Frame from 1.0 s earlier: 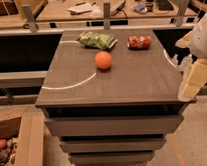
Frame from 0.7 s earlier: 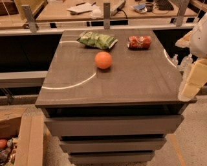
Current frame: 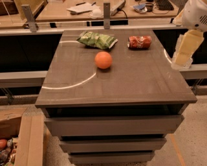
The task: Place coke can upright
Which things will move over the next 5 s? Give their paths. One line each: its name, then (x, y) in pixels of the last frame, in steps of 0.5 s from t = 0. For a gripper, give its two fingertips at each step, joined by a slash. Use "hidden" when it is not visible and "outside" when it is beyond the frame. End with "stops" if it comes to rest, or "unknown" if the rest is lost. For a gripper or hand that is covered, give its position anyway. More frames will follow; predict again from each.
robot gripper: (175, 67)/(176, 56) (169, 56)/(170, 46) (160, 50)/(161, 41) (157, 50)/(158, 40) (152, 50)/(153, 39) (148, 50)/(149, 39) (144, 51)/(145, 39) (141, 53)/(142, 39) (138, 55)/(139, 40) (137, 55)/(137, 43) (138, 52)/(139, 43)

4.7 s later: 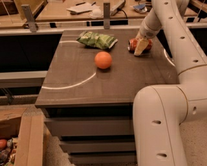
red Coca-Cola can: (140, 45) (143, 43) (150, 38) (152, 34) (148, 39) (139, 48) (130, 56) (129, 57) (129, 58) (130, 58) (132, 58)
robot gripper: (136, 54)/(137, 44) (139, 51)/(139, 43) (146, 45)/(145, 38) (146, 39)/(145, 32) (141, 43)/(141, 35) (133, 52)/(135, 43) (125, 59)/(127, 51) (124, 60)/(126, 51) (125, 60)/(127, 52) (126, 61)/(128, 52) (128, 62)/(131, 54)

